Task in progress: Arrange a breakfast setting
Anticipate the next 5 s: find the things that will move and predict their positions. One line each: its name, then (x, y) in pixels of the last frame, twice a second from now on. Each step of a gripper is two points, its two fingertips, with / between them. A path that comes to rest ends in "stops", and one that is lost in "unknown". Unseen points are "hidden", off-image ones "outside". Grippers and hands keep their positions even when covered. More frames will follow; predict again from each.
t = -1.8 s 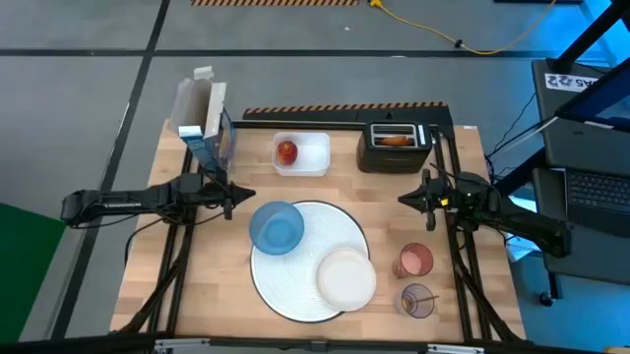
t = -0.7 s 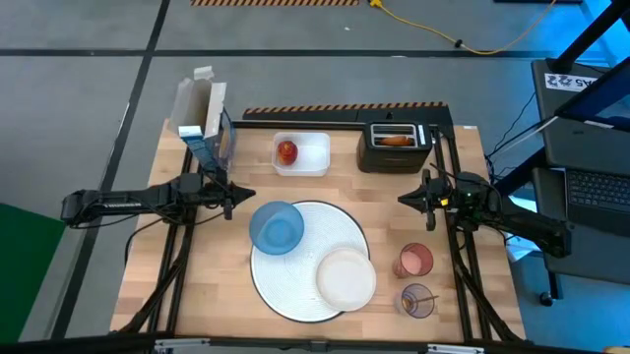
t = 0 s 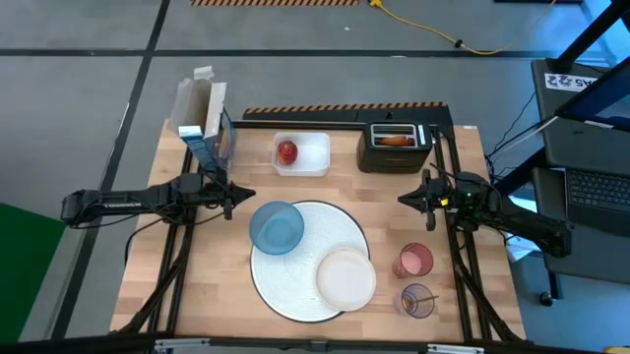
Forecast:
robot's left gripper: (255, 193)/(255, 193) (255, 193)/(255, 193) (255, 193)/(255, 193) (255, 193)/(255, 193) (255, 193)/(255, 193) (254, 181)/(254, 181) (242, 175)/(242, 175) (203, 152)/(203, 152) (223, 184)/(223, 184) (214, 164)/(214, 164) (241, 163)/(241, 163)
robot's right gripper: (398, 200)/(398, 199) (398, 187)/(399, 186) (409, 160)/(410, 160) (411, 158)/(412, 157) (410, 159)/(411, 158) (409, 160)/(410, 160) (410, 159)/(410, 159) (418, 149)/(419, 149) (425, 144)/(425, 144) stops

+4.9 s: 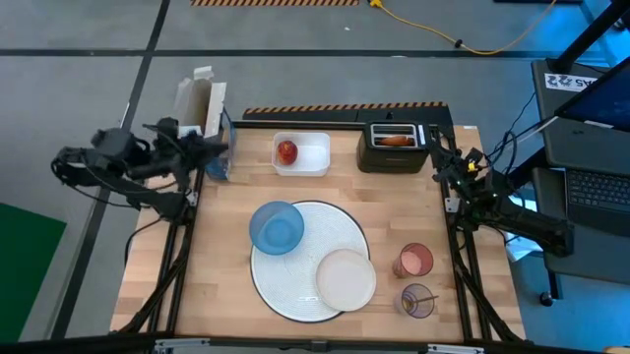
robot's left gripper: (231, 148)/(231, 148) (239, 196)/(239, 196) (216, 197)/(216, 197) (213, 191)/(213, 191) (211, 190)/(219, 192) (204, 184)/(223, 185) (201, 178)/(221, 176) (202, 174)/(223, 173) (202, 170)/(221, 168) (205, 166)/(223, 164) (205, 164)/(223, 162)
robot's right gripper: (428, 140)/(429, 139) (414, 146)/(414, 146) (413, 147)/(413, 146) (413, 146)/(414, 146) (415, 145)/(415, 145) (415, 145)/(415, 145) (415, 145)/(415, 145) (416, 145)/(417, 144) stops

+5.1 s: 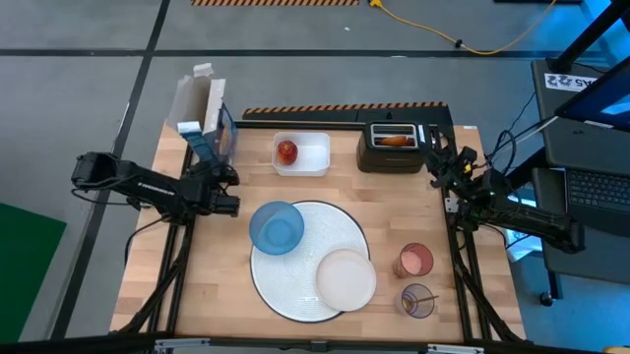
blue cereal box: (207, 125) (205, 125) (215, 122) (226, 120) (236, 117) (243, 114) (243, 115) (246, 115) (251, 104) (264, 90) (292, 110)
robot's left gripper: (207, 163)/(224, 162) (210, 164)/(224, 161) (214, 163)/(224, 162) (226, 161)/(234, 161) (232, 156)/(239, 156) (232, 146)/(240, 147) (233, 140)/(240, 142) (235, 141)/(241, 142) (235, 133)/(241, 134) (241, 117)/(246, 120) (256, 121)/(257, 126)
robot's right gripper: (420, 143)/(420, 142) (420, 142)/(420, 142) (418, 143)/(418, 143) (414, 147)/(415, 146) (414, 147)/(415, 146) (413, 148)/(413, 147) (411, 150)/(411, 150) (408, 153)/(409, 152) (408, 153)/(409, 152) (407, 155)/(408, 153) (419, 141)/(420, 140)

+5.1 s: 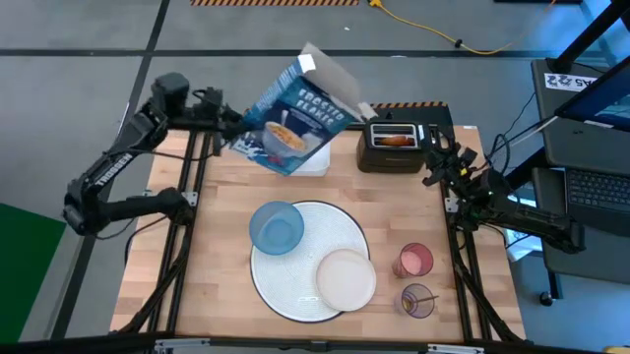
blue cereal box: (297, 114) (284, 117) (280, 119) (270, 130) (244, 151) (239, 161) (244, 177) (240, 182) (235, 188) (231, 194) (227, 195)
robot's left gripper: (252, 122)/(252, 127) (234, 123)/(232, 127) (231, 115)/(230, 119) (221, 133)/(220, 137) (199, 162)/(200, 165) (192, 164)/(192, 167) (204, 166)/(203, 169) (203, 170)/(201, 173) (193, 171)/(192, 175) (192, 174)/(191, 178) (194, 178)/(192, 180)
robot's right gripper: (422, 140)/(422, 139) (417, 141)/(417, 140) (389, 129)/(390, 128) (351, 116)/(351, 115) (353, 115)/(353, 114) (344, 136)/(344, 135) stops

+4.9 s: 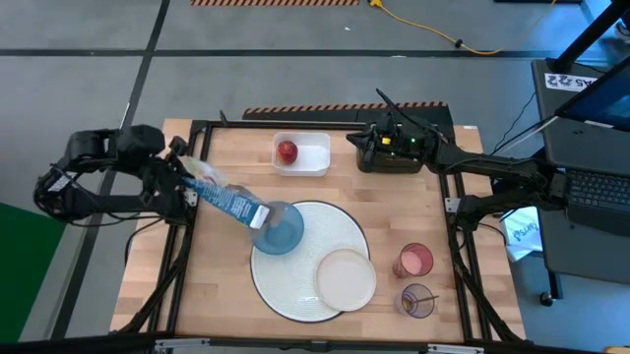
blue cereal box: (226, 196) (229, 193) (231, 191) (234, 190) (236, 190) (239, 190) stops
robot's left gripper: (193, 179)/(192, 182) (193, 176)/(192, 179) (195, 173)/(193, 175) (199, 169)/(197, 171) (209, 169)/(207, 171) stops
robot's right gripper: (346, 135)/(347, 134) (347, 138)/(348, 137) (347, 139)/(348, 138) (348, 142)/(349, 141) (349, 147)/(350, 145) stops

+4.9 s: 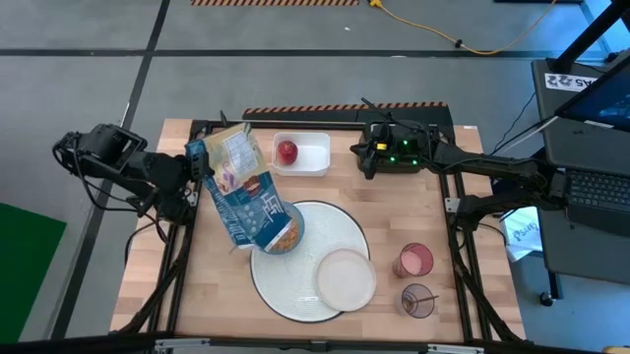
blue cereal box: (241, 189) (241, 187) (241, 187) (241, 187) (242, 191) (244, 189) (241, 191) (237, 193) (237, 193) (234, 191) (225, 179)
robot's left gripper: (213, 173)/(210, 173) (213, 172)/(211, 172) (213, 172)/(211, 172) (213, 171)/(211, 172) (214, 176)/(212, 176) (215, 174)/(213, 175) (212, 179)/(210, 180) (207, 176)/(205, 178) (202, 174)/(200, 176) (198, 173)/(196, 176) (185, 165)/(184, 169)
robot's right gripper: (350, 148)/(350, 147) (350, 148)/(351, 147) (351, 150)/(351, 148) (352, 153)/(352, 152) (352, 153)/(352, 152) (352, 153)/(352, 152) (352, 154)/(352, 153) (349, 161)/(349, 160) (347, 166)/(347, 164) (346, 168)/(347, 166) (347, 162)/(348, 161)

